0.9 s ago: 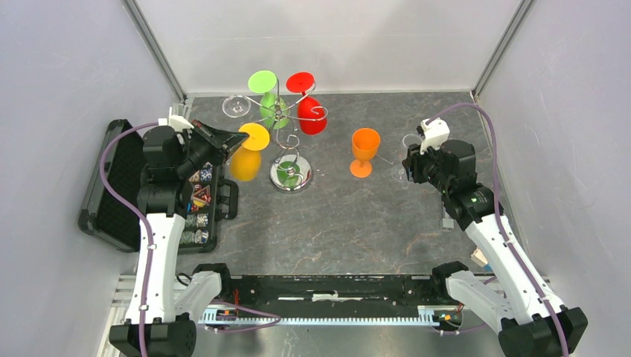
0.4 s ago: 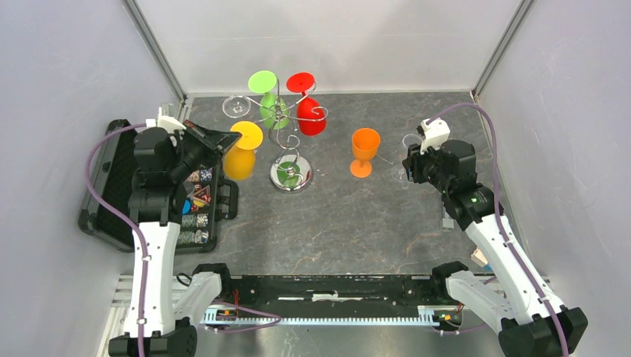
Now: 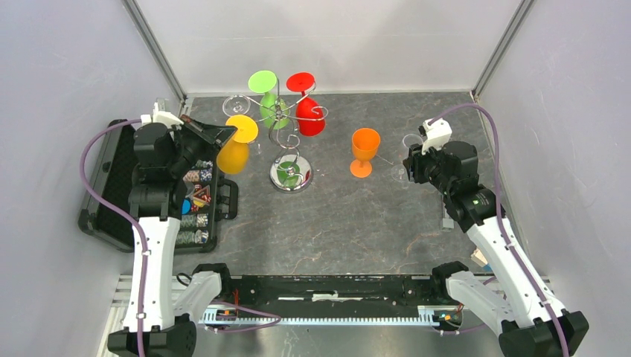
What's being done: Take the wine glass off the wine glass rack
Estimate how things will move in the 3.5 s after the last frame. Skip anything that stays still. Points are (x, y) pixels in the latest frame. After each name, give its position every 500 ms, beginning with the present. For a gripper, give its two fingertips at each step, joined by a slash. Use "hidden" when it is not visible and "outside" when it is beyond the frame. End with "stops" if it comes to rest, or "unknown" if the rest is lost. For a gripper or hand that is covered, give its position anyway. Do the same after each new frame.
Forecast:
yellow wine glass: (236, 146) (244, 136) (256, 137) (263, 151) (275, 175) (284, 179) (293, 182) (301, 184)
robot's left gripper: (234, 127)/(234, 127) (240, 118)/(240, 118) (251, 121)/(251, 121) (256, 134)/(256, 134) (258, 160)/(258, 160) stops
robot's right gripper: (405, 160)/(415, 157) (394, 163)/(410, 157) (379, 169)/(398, 158) (367, 176)/(381, 165) (339, 200)/(341, 186) (314, 208)/(314, 198) (310, 203)/(304, 193) (315, 201)/(315, 201)

